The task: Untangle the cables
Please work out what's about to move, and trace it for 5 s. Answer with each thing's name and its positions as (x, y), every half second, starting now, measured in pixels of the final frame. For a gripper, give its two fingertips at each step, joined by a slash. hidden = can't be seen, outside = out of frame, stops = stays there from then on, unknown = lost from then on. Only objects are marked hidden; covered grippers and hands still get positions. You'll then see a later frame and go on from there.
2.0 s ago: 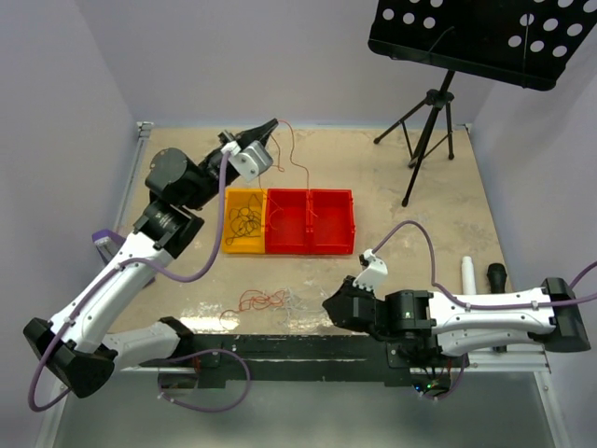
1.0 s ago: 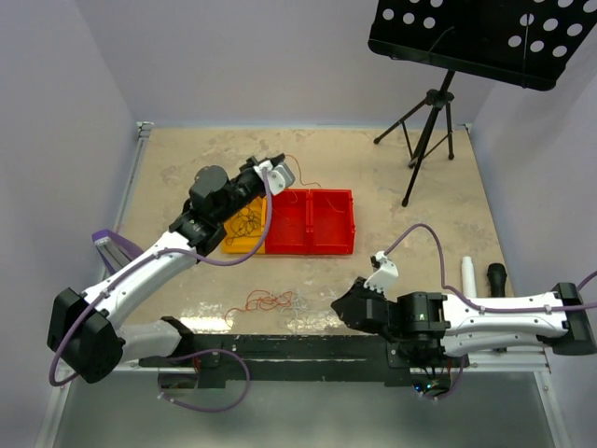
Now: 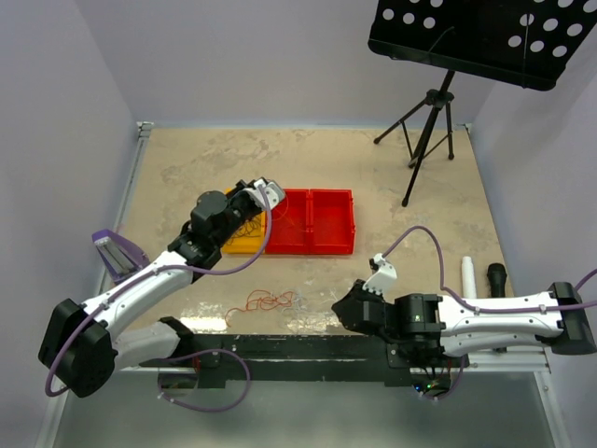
orange cable: (263, 302) (263, 302) (263, 302) (263, 302) (263, 302) (263, 302) (263, 302) (264, 302) (267, 302) (284, 266) (283, 199)
white cable: (301, 303) (301, 303) (301, 303) (301, 303) (301, 303) (301, 303) (301, 303) (301, 303) (301, 303) (301, 292) (300, 258)
white cable: (310, 303) (310, 303) (310, 303) (310, 303) (310, 303) (310, 303) (310, 303) (310, 303) (310, 303) (308, 299) (302, 287)
robot's left gripper: (262, 180)/(262, 180) (269, 188)/(269, 188) (293, 191)/(293, 191) (292, 203)/(293, 207) (285, 178)/(296, 210) (281, 195)/(288, 230) (264, 269)/(252, 301) (266, 294)/(253, 312) (267, 300)/(265, 302) (277, 260)/(277, 260) (272, 178)/(272, 178)

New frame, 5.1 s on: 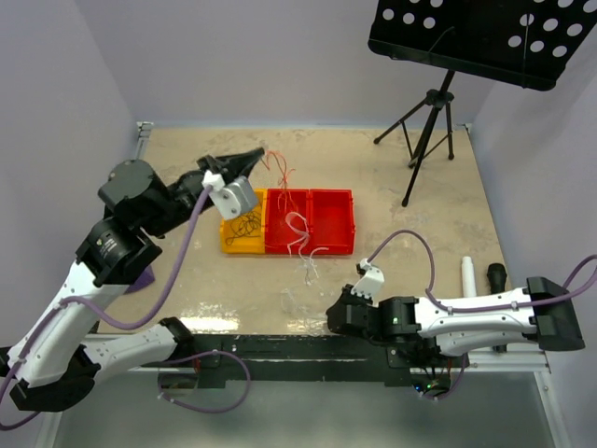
orange cable: (280, 179) (266, 123) (304, 171) (300, 197) (299, 202) (298, 207) stops
white cable: (299, 246) (301, 308) (307, 303) (316, 294) (318, 297) (321, 299) (322, 299) (321, 299) (318, 296) (314, 292) (309, 287)
white cable: (300, 284) (307, 313) (312, 306) (321, 298) (324, 299) (326, 300) (326, 299) (325, 298) (323, 295) (319, 291) (314, 288)
robot's left gripper: (264, 150)/(264, 150) (226, 78)/(226, 78) (301, 162)/(301, 162) (294, 184)/(294, 184) (284, 199)/(284, 200) (276, 202)/(286, 214) (316, 270)/(306, 296) (330, 283)/(323, 300) (321, 287)/(320, 291) (321, 276)/(320, 283) (317, 270)/(317, 270)
robot's right gripper: (329, 312)/(329, 312) (327, 316)/(327, 316) (334, 301)/(334, 301) (342, 300)/(342, 300) (344, 298)/(344, 298) (342, 298)/(342, 298) (339, 296)/(339, 296) (334, 282)/(334, 282) (332, 282)/(332, 282) (326, 280)/(326, 280) (318, 282)/(318, 282)

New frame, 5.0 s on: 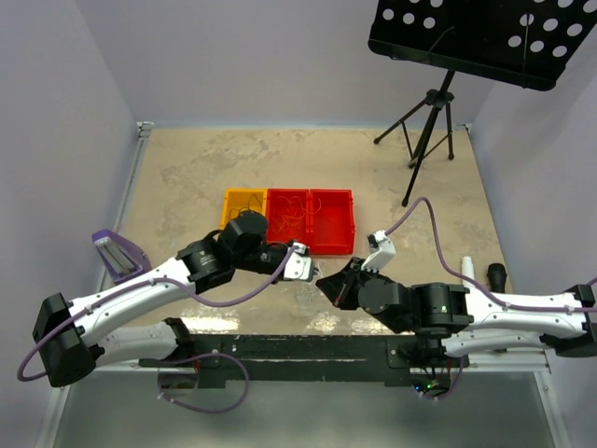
white cable: (309, 288) (305, 267) (297, 262) (293, 254) (286, 235) (251, 189) (173, 140) (107, 98) hidden (225, 205) (218, 211)
white cable: (314, 288) (313, 277) (306, 272) (302, 266) (302, 256) (308, 234) (302, 225) (315, 216) (409, 208) (368, 189) (361, 174)
robot's left gripper: (317, 271)/(317, 271) (308, 233)/(308, 233) (304, 225)/(304, 225) (303, 226)/(303, 226) (297, 215)/(297, 215) (227, 118)/(227, 118) (130, 34)/(130, 34) outside outside (218, 174)/(218, 174) (220, 179)/(220, 179)
robot's right gripper: (318, 282)/(318, 282) (323, 284)/(328, 285) (317, 286)/(330, 287) (303, 274)/(319, 274) (319, 273)/(319, 273) (335, 271)/(335, 271) (346, 271)/(346, 271) (380, 245)/(380, 245) (428, 206)/(428, 206) (387, 167)/(387, 167) (371, 148)/(371, 148)

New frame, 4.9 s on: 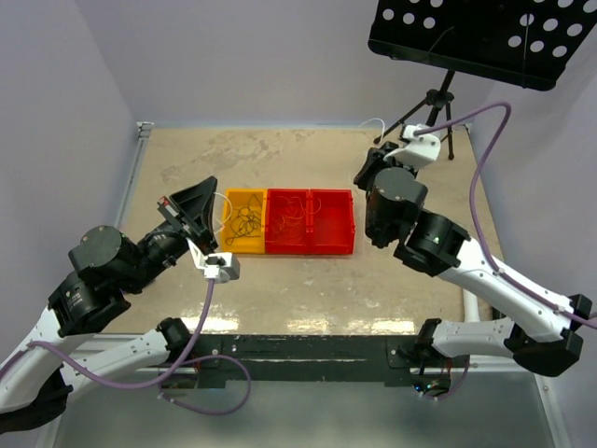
white cable: (217, 211) (219, 211) (223, 209) (220, 212) (219, 213) (221, 211) (225, 211) (237, 216) (288, 213) (327, 225) (336, 231)
white cable: (364, 173) (342, 183) (338, 212) (331, 219) (324, 223) (327, 230) (327, 229) (327, 228) (329, 227) (329, 230) (330, 233)
robot's left gripper: (220, 179)/(220, 179) (221, 178)/(221, 178) (219, 178)/(219, 178) (218, 177)/(218, 177) (219, 176)/(219, 176) (219, 175)/(219, 175) (216, 173)/(216, 173) (234, 179)/(234, 179) (321, 177)/(321, 177) (352, 188)/(352, 188) (345, 204)/(345, 204)
robot's right gripper: (374, 148)/(374, 148) (372, 146)/(372, 146) (358, 159)/(358, 159) (343, 193)/(343, 193) (334, 218)/(334, 218) (347, 223)/(347, 223) (338, 217)/(338, 217) (328, 201)/(345, 204) (360, 184)/(376, 191) (394, 183)/(410, 193) (398, 183)/(415, 194)

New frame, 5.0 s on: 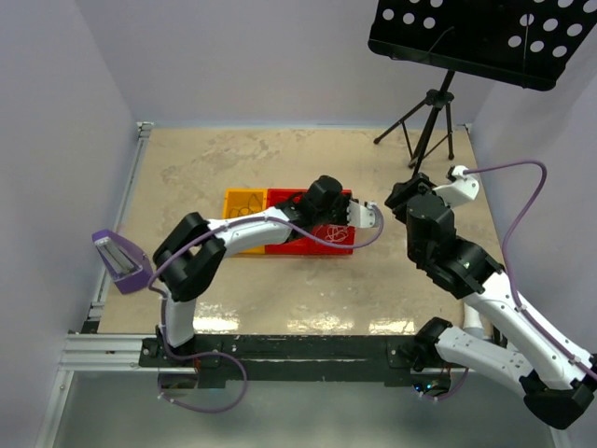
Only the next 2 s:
robot's left gripper: (345, 204)/(345, 204) (331, 191)/(332, 197) (329, 193)/(333, 220) (322, 165)/(328, 197) (251, 145)/(276, 167)
robot's right gripper: (398, 183)/(415, 194) (396, 183)/(414, 194) (387, 189)/(405, 200) (382, 191)/(403, 202) (347, 185)/(379, 193)

